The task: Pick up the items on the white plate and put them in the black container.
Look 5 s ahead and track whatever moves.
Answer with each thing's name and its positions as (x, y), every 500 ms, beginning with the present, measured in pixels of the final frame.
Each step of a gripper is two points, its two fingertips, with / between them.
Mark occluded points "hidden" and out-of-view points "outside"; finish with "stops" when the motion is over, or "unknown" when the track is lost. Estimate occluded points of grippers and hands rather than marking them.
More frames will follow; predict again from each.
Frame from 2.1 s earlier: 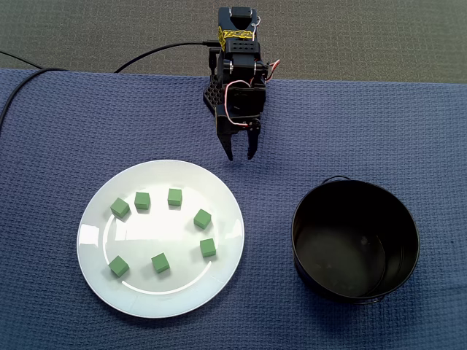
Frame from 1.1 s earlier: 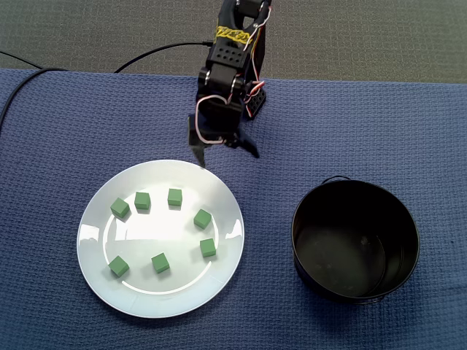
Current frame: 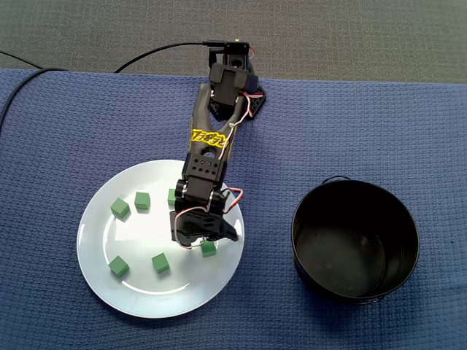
green cube: (208, 247) (201, 249) (251, 233) (337, 226) (371, 245) (376, 248) stops
gripper: (189, 251)/(223, 253) (193, 252)/(195, 252) (221, 255)/(223, 256) (350, 222)/(353, 223) (354, 238)/(370, 243) (293, 187)/(332, 200) (184, 215)/(216, 233) (186, 211)/(210, 232) (187, 210)/(210, 232) (187, 215)/(198, 227) (188, 220)/(189, 221)

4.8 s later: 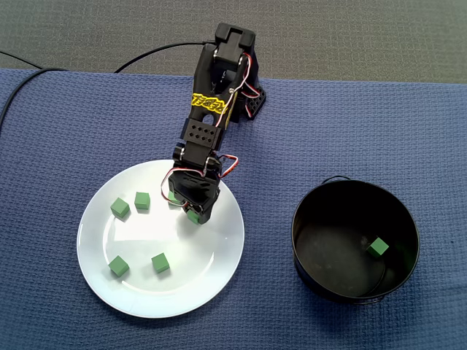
green cube: (195, 214) (204, 209) (344, 222) (345, 254) (349, 281) stops
green cube: (175, 197) (175, 197) (175, 197) (175, 197) (175, 197) (175, 197) (175, 197) (175, 197) (175, 197) (232, 181) (321, 198)
gripper: (188, 216)/(190, 218) (193, 213)/(194, 215) (334, 224)/(337, 224) (337, 245)/(349, 250) (276, 176)/(309, 178) (167, 182)/(201, 186) (158, 189)/(189, 194) (162, 198)/(188, 205) (166, 199)/(169, 200) (207, 194)/(209, 195) (328, 181)/(331, 181)

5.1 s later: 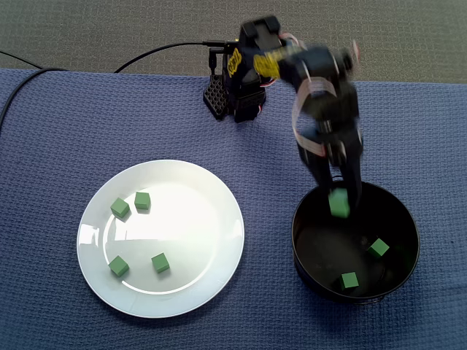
green cube: (339, 203) (339, 246) (339, 251) stops
green cube: (142, 201) (142, 201) (142, 201) (142, 201) (142, 201) (142, 201) (142, 201) (139, 194) (156, 192) (258, 212) (341, 228)
gripper: (333, 204)/(335, 205) (334, 233)/(344, 241) (253, 170)/(271, 200) (122, 167)/(98, 203) (131, 177)/(122, 213) (133, 185)/(129, 206) (139, 191)/(136, 207) (143, 192)/(143, 194) (145, 179)/(144, 181) (330, 178)/(333, 178) (332, 233)/(334, 234)

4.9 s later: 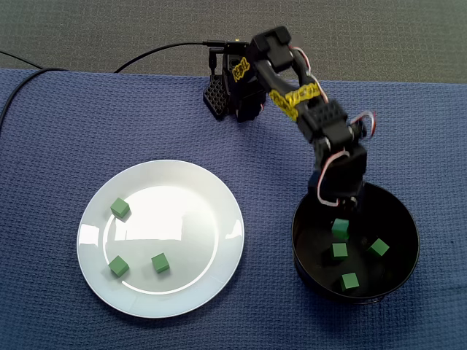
green cube: (340, 228) (346, 225) stops
green cube: (120, 208) (120, 208) (120, 208) (120, 208) (120, 208) (120, 208) (124, 204) (119, 198) (202, 151) (344, 215) (332, 245)
gripper: (335, 229)/(337, 230) (325, 216)/(357, 225) (139, 175)/(129, 196) (120, 179)/(89, 199) (126, 189)/(96, 212) (127, 194)/(109, 209) (129, 195)/(125, 199) (121, 191)/(119, 193) (215, 135)/(217, 135) (336, 229)/(339, 229) (331, 235)/(369, 231)

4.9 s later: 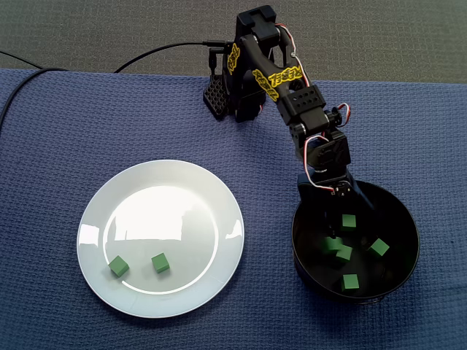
green cube: (333, 245) (327, 246) (321, 247) (318, 247) (318, 247) (318, 247) (318, 247) (318, 247) (318, 247) (313, 248) (312, 248)
green cube: (161, 262) (161, 262) (161, 262) (161, 262) (161, 262) (158, 264) (181, 234) (246, 195) (366, 211) (336, 218) (332, 218)
gripper: (335, 239)/(363, 237) (237, 225)/(269, 228) (164, 226)/(192, 228) (139, 259)/(165, 261) (143, 269)/(166, 270) (146, 270)/(149, 270) (149, 265)/(151, 266) (243, 184)/(246, 184) (360, 216)/(363, 216) (333, 223)/(368, 224) (194, 177)/(227, 187)

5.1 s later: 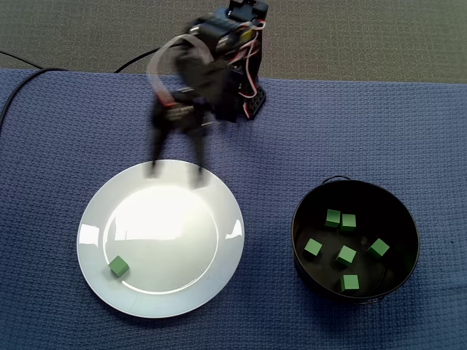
green cube: (118, 266) (118, 266) (118, 266) (118, 266) (117, 265) (116, 246) (156, 198) (264, 218) (357, 232) (364, 228) (364, 228)
gripper: (151, 174)/(176, 190) (81, 199)/(86, 227) (92, 239)/(105, 266) (102, 259)/(117, 282) (105, 260)/(109, 265) (93, 250)/(94, 252) (171, 192)/(173, 193) (338, 211)/(341, 210) (342, 240)/(361, 236) (312, 195)/(351, 189) (239, 175)/(264, 176)

